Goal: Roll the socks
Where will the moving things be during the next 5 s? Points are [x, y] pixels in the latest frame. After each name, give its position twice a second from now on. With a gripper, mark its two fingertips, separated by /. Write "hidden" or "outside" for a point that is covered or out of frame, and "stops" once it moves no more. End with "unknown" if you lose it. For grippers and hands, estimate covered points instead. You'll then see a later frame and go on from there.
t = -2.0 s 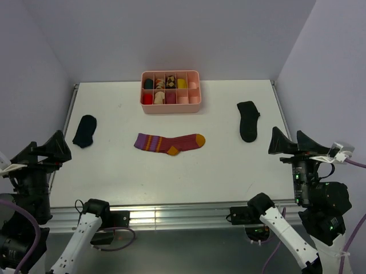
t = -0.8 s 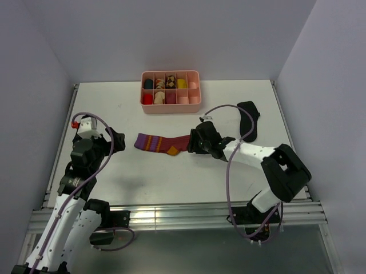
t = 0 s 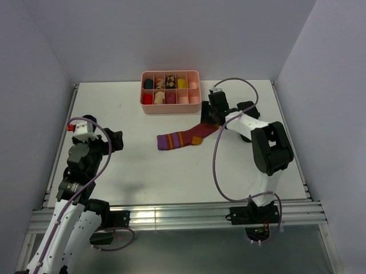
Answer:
maroon striped sock: [188, 137] [189, 136] [193, 142] [195, 146] [194, 145] [193, 142] [192, 141] [191, 141] [189, 140] [187, 139] [186, 140]
robot's right gripper: [201, 120]/[210, 120] [161, 134]/[169, 131] [166, 162]/[173, 157] [185, 140]/[195, 137] [196, 130]/[204, 129] [189, 128]/[198, 125] [179, 162]/[190, 151] [179, 175]/[187, 165] [172, 170]/[180, 161] [160, 166]/[168, 157] [167, 169]/[176, 159]

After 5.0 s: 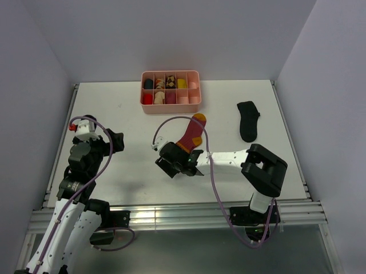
robot's left gripper: [102, 137]/[121, 133] [102, 137]/[121, 133] [102, 137]/[122, 133] [103, 137]/[122, 133] [108, 138]/[126, 134] [131, 147]/[144, 142] [145, 166]/[152, 163] [155, 164]/[161, 162] [158, 161]/[162, 159] [161, 158]/[165, 156] [162, 157]/[166, 155]
robot's right gripper: [168, 170]/[176, 160] [167, 172]/[174, 162] [164, 167]/[170, 160] [166, 162]/[166, 161] [164, 162]/[164, 162] [166, 167]/[166, 167] [167, 166]/[167, 166] [167, 166]/[167, 166] [167, 165]/[168, 165] [166, 163]/[171, 162] [172, 163]/[174, 162]

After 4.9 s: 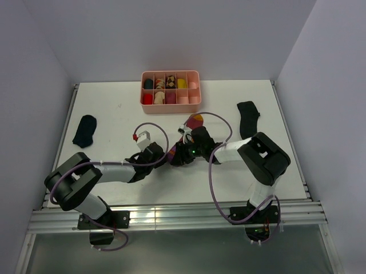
robot's left gripper: [162, 157]/[166, 155] [158, 160]/[165, 156] [156, 164]/[162, 159] [163, 159]/[167, 156] [165, 158]/[168, 156] [164, 157]/[168, 155] [164, 157]/[168, 155] [164, 157]/[168, 155] [164, 157]/[168, 156] [163, 157]/[167, 156] [159, 158]/[166, 155]
robot's right gripper: [171, 164]/[175, 162] [174, 164]/[174, 164] [172, 165]/[172, 165] [173, 165]/[173, 165] [173, 161]/[181, 158] [174, 164]/[178, 161] [174, 168]/[178, 164] [171, 164]/[177, 159] [170, 166]/[175, 161] [170, 165]/[175, 161] [171, 162]/[171, 162]

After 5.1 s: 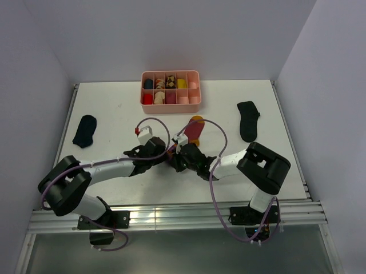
maroon striped sock: [188, 140] [184, 145] [184, 146] [185, 145] [187, 145] [188, 144] [188, 144] [187, 145] [185, 148] stops
robot's left gripper: [157, 157]/[166, 153] [153, 161]/[162, 154] [157, 164]/[163, 159] [163, 159]/[163, 159] [164, 158]/[164, 158] [165, 159]/[165, 159] [166, 159]/[166, 159] [162, 159]/[168, 157] [155, 157]/[163, 150] [156, 164]/[163, 159] [158, 166]/[165, 161]
robot's right gripper: [170, 163]/[170, 163] [170, 167]/[170, 167] [169, 168]/[169, 168] [170, 165]/[172, 166] [169, 168]/[177, 163] [168, 174]/[175, 167] [169, 172]/[173, 167] [171, 170]/[171, 170] [169, 171]/[169, 171] [172, 170]/[172, 170] [173, 170]/[173, 170]

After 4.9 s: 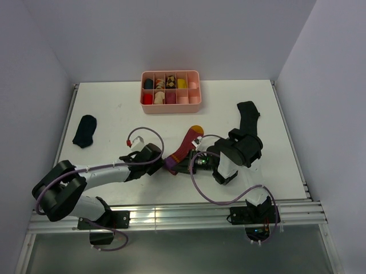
robot's left gripper: [158, 166]/[164, 161] [164, 164]/[168, 160] [168, 160]/[172, 159] [169, 159]/[172, 158] [167, 158]/[169, 157] [160, 161]/[164, 159] [155, 164]/[165, 158] [162, 164]/[168, 160] [169, 159]/[169, 159] stops
robot's right gripper: [173, 170]/[173, 170] [174, 169]/[176, 170] [178, 171]/[188, 167] [173, 172]/[182, 164] [174, 168]/[174, 168] [170, 170]/[170, 170] [173, 171]/[173, 171] [174, 172]/[174, 172] [172, 168]/[178, 167] [179, 165]/[186, 162] [183, 151]/[188, 150]

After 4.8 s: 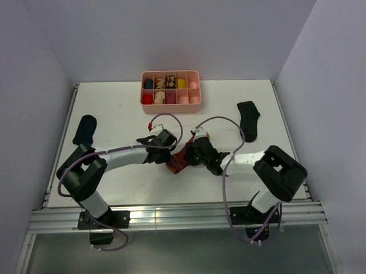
robot's left gripper: [167, 159]/[167, 159] [167, 159]/[168, 159] [170, 159]/[170, 159] [170, 159]/[170, 159] [165, 161]/[171, 159] [160, 166]/[170, 160] [164, 162]/[172, 156] [164, 159]/[171, 154] [170, 156]/[170, 156] stops
robot's right gripper: [184, 157]/[190, 156] [181, 146]/[187, 146] [178, 159]/[187, 154] [174, 165]/[179, 162] [179, 166]/[179, 166] [179, 164]/[179, 164] [178, 164]/[178, 164] [177, 163]/[177, 163] [179, 163]/[180, 163] [177, 165]/[187, 160] [168, 170]/[178, 162]

